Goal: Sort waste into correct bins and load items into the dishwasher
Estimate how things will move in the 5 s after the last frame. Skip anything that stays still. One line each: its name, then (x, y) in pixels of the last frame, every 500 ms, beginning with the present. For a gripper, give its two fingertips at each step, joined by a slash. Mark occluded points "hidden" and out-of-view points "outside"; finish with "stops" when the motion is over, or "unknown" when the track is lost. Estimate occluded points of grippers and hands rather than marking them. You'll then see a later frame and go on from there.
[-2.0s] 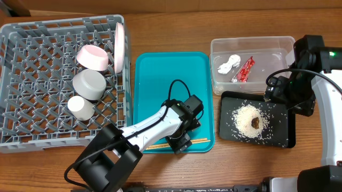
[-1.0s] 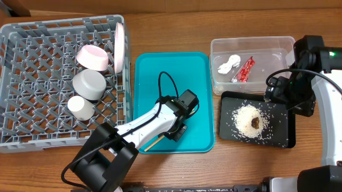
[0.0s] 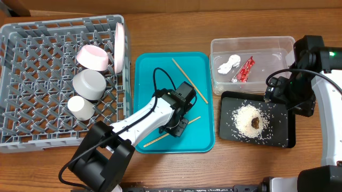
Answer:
wooden chopstick: (172, 132) (172, 133) (172, 133) (168, 124) (146, 98) (129, 97) (115, 95) (115, 102) stops
wooden chopstick: (190, 81) (192, 80) (190, 82) (181, 90) (178, 93) (178, 93) (178, 93) (178, 93) (178, 93) (178, 93) (163, 95)
robot's left gripper: (170, 129)/(176, 132) (167, 133)/(175, 137) (170, 134)/(172, 135) (167, 129)/(168, 129) (135, 97)/(135, 97) (115, 97)/(115, 97) (116, 95)/(116, 95) (117, 93)/(131, 91) (161, 88)/(179, 87) (169, 95)/(184, 92) (173, 99)/(176, 98)

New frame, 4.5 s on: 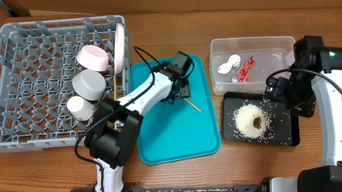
wooden chopstick: (178, 93) (163, 95) (148, 96) (134, 98) (121, 95) (119, 94) stops
robot's left gripper: (169, 95)/(184, 92) (173, 99)/(176, 98) (171, 96)/(171, 96) (131, 94)/(131, 94) (113, 89)/(114, 89) (107, 92)/(128, 88) (99, 103)/(128, 97) (96, 117)/(126, 113) (93, 135)/(123, 132) (93, 137)/(124, 134) (94, 139)/(124, 135)
robot's right gripper: (265, 101)/(293, 112) (265, 101)/(293, 112) (265, 102)/(293, 113) (265, 102)/(293, 113) (265, 102)/(293, 113) (258, 95)/(283, 106) (229, 70)/(256, 72) (241, 91)/(270, 93) (255, 118)/(286, 120) (256, 115)/(287, 117) (257, 109)/(287, 107)

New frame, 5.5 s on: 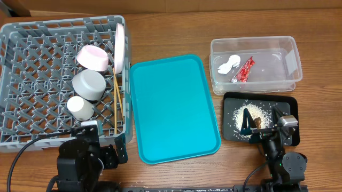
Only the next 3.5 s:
robot's left gripper: (94, 139)/(124, 136) (94, 139)/(124, 136) (90, 134)/(121, 131) (100, 111)/(128, 112) (104, 112)/(131, 114) stops

